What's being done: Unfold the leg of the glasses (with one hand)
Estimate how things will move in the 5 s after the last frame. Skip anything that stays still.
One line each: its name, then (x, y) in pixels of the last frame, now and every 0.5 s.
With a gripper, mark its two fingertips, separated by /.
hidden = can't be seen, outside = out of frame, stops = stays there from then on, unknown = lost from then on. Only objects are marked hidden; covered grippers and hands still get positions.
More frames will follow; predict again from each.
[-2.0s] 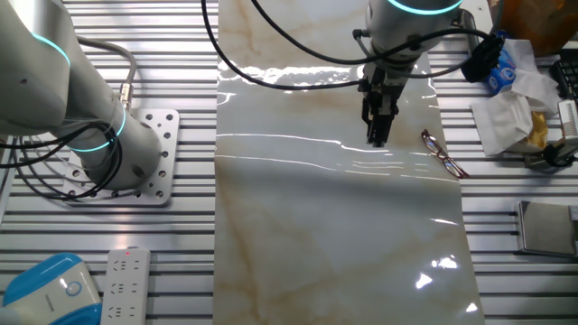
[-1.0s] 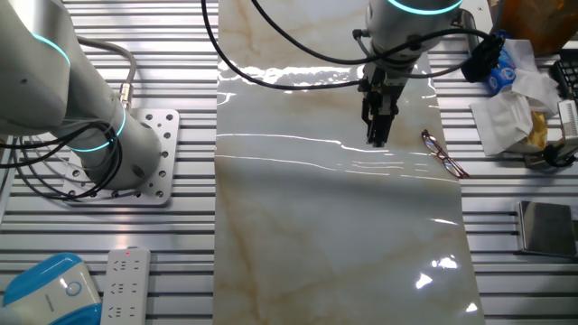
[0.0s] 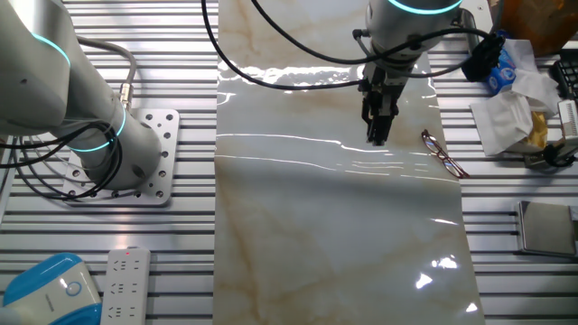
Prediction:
gripper: (367, 94)/(372, 140) (366, 105)/(369, 133) (368, 118)/(368, 123) (379, 122)/(379, 122) (397, 127)/(397, 127) (416, 133)/(416, 133) (430, 143)/(430, 143) (447, 144)/(447, 144) (456, 144)/(456, 144) (461, 143)/(461, 143) (462, 142)/(462, 142)

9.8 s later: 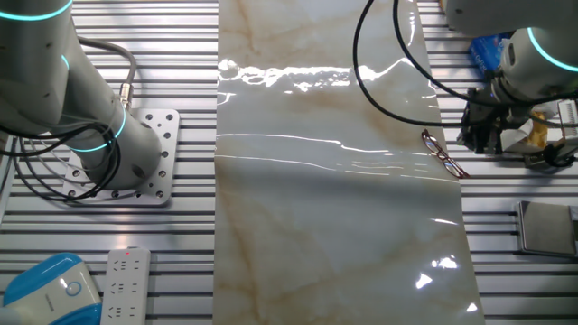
gripper: (461, 142)/(461, 142) (461, 142)/(461, 142) (473, 146)/(473, 146) (477, 149)/(477, 149) (476, 151)/(476, 151) (471, 157)/(471, 157) (467, 161)/(467, 161) stops

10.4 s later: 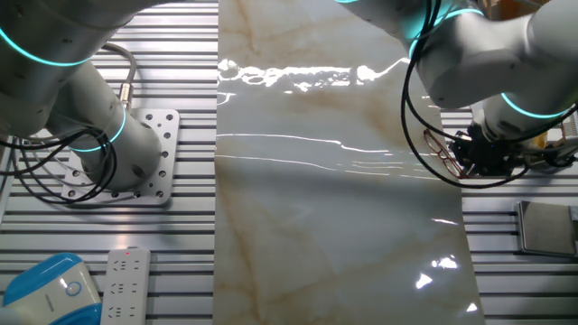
gripper: (468, 172)/(468, 172) (461, 169)/(471, 172) (463, 169)/(469, 171) (466, 170)/(466, 170) (468, 169)/(468, 169) (471, 168)/(471, 168) (474, 168)/(474, 168) (475, 166)/(476, 171) (476, 165)/(477, 174) stops

